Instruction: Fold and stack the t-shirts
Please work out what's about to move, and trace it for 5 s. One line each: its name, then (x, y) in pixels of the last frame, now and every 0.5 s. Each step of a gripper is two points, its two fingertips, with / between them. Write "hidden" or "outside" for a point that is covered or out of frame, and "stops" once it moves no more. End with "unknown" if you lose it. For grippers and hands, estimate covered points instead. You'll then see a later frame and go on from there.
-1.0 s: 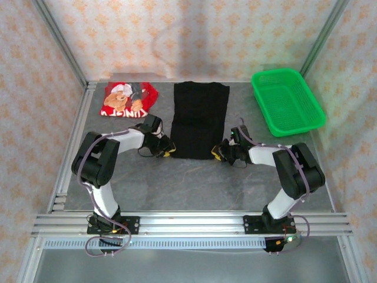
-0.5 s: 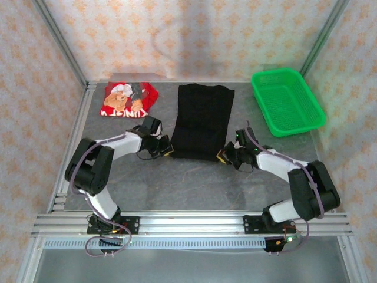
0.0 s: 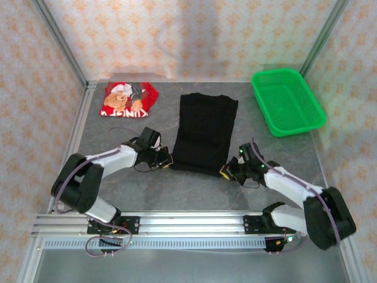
black t-shirt: (205, 134) (200, 145) (197, 141) (195, 139) (195, 138) (195, 137) stops
robot's left gripper: (171, 162)/(171, 162) (165, 166)/(165, 166) (162, 157)/(162, 157) (163, 138)/(163, 137) (169, 123)/(169, 123) (174, 119)/(174, 119) (168, 112)/(176, 105) (139, 101)/(150, 92) (154, 132)/(169, 128) (162, 131)/(177, 130) (168, 130)/(179, 130)
robot's right gripper: (222, 172)/(222, 172) (221, 182)/(221, 182) (221, 168)/(221, 168) (222, 141)/(222, 141) (224, 133)/(224, 133) (225, 128)/(225, 128) (225, 116)/(230, 123) (231, 120)/(242, 132) (222, 146)/(234, 158) (224, 140)/(235, 152) (224, 140)/(235, 152)

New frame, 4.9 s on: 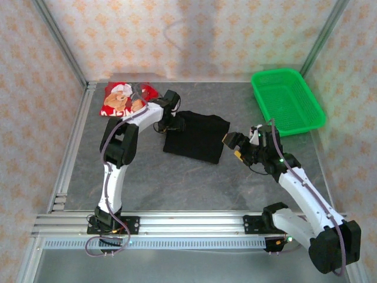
black t-shirt: (196, 137) (190, 128) (181, 115) (167, 100) (154, 92) (144, 87) (137, 87) (131, 91) (128, 97) stops
robot's left gripper: (168, 130)/(181, 129) (177, 125)/(177, 125) (165, 98)/(165, 98) (162, 83)/(162, 83) (145, 73)/(145, 73) (139, 71)/(139, 71) (125, 69)/(125, 69) (119, 81)/(119, 80) (90, 93)/(106, 83) (74, 67)/(94, 56) (90, 136)/(111, 127)
robot's right gripper: (224, 140)/(235, 152) (224, 137)/(235, 149) (224, 133)/(235, 145) (223, 131)/(234, 143) (222, 129)/(234, 140) (222, 130)/(233, 141) (222, 130)/(233, 143) (222, 131)/(233, 144) (226, 132)/(237, 146) (240, 137)/(258, 147) (261, 134)/(282, 142)

